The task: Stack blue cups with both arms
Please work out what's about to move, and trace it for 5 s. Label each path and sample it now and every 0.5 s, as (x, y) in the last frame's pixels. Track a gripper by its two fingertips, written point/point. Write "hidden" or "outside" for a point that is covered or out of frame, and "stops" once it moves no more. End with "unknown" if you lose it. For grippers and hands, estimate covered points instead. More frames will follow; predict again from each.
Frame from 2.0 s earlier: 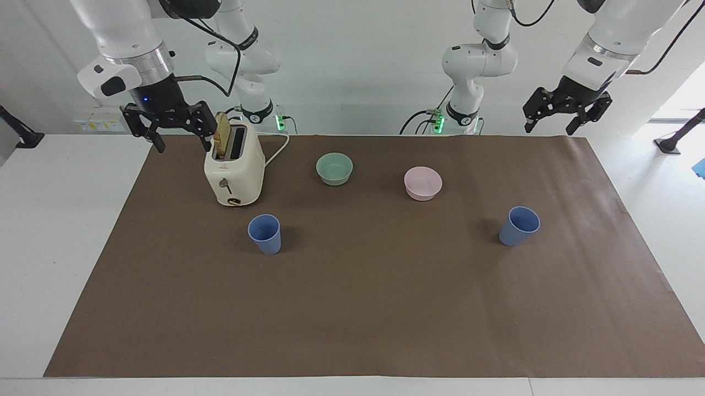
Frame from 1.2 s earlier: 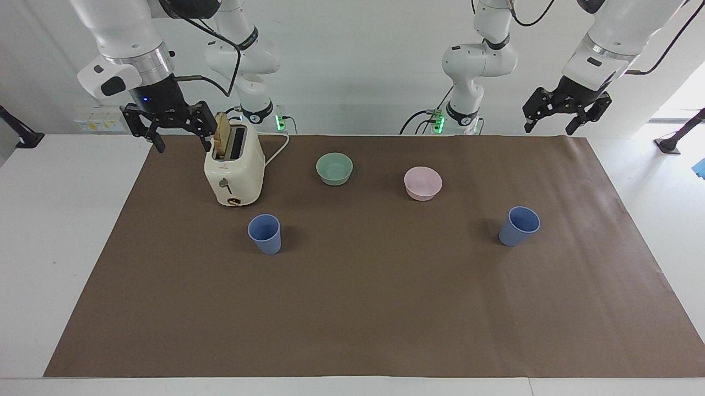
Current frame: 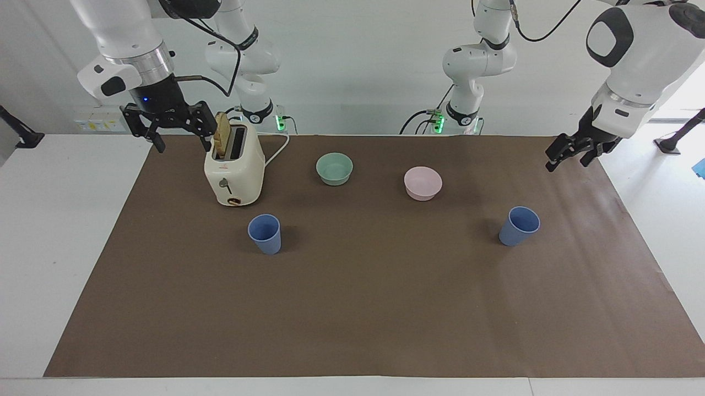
blue cup: (519, 225) (519, 225) (519, 226) (518, 227) (514, 225) (497, 214) (433, 218) (386, 229) (378, 229) stops
robot's left gripper: (553, 167)/(585, 162) (548, 201)/(575, 192) (534, 222)/(557, 212) (528, 227)/(542, 220) (539, 223)/(540, 222) (525, 206)/(527, 205) (444, 211)/(445, 210) (397, 226)/(398, 226) (390, 225)/(391, 225) (386, 228)/(396, 224) (413, 232)/(442, 223)
robot's right gripper: (164, 150)/(207, 149) (164, 150)/(207, 149) (164, 150)/(207, 149) (164, 150)/(207, 149) (164, 150)/(207, 149) (164, 150)/(207, 149) (164, 150)/(207, 149) (164, 150)/(207, 149) (164, 150)/(207, 149) (164, 150)/(207, 149) (176, 164)/(218, 162)

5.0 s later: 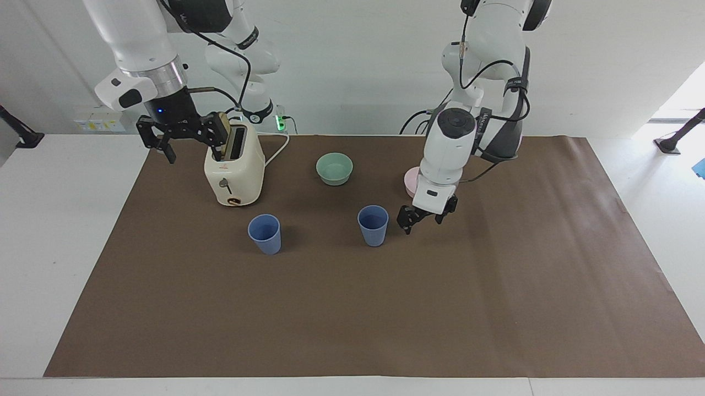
blue cup: (266, 233) (266, 233) (266, 233) (266, 233) (266, 233) (263, 235) (290, 221) (333, 207) (375, 195) (378, 200) (378, 205)
robot's left gripper: (410, 233)/(438, 223) (462, 212)/(496, 208) (498, 186)/(536, 186) (518, 179)/(555, 178) (541, 166)/(579, 167) (535, 161)/(574, 162) (540, 153)/(579, 155) (541, 146)/(580, 148) (545, 137)/(584, 140) stops
robot's right gripper: (175, 162)/(217, 160) (197, 199)/(235, 197) (221, 231)/(255, 228) (229, 237)/(261, 234) (239, 238)/(258, 234) (249, 238)/(251, 238) (267, 224)/(269, 224) (321, 207)/(323, 207) (357, 194)/(359, 194) (361, 200)/(363, 200) (362, 205)/(364, 205)

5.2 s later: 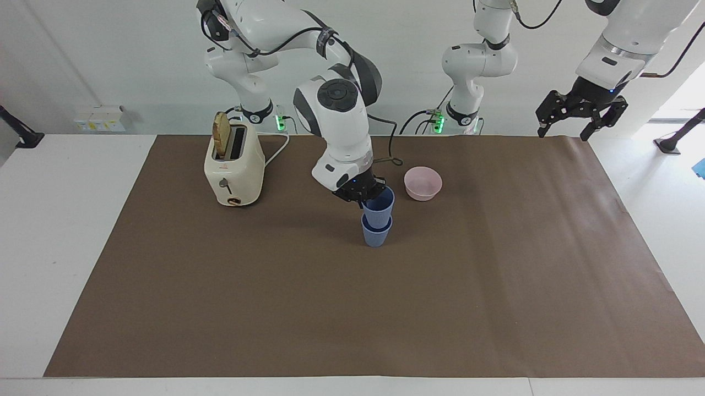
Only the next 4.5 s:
blue cup: (378, 207) (377, 214) (377, 222) stops
robot's right gripper: (361, 207)/(363, 206) (361, 214)/(363, 213) (360, 218)/(365, 217) (352, 219)/(370, 218) (305, 217)/(341, 217) (234, 201)/(274, 199) (180, 182)/(222, 181) (158, 165)/(201, 165) (151, 156)/(195, 156) (150, 156)/(195, 155)

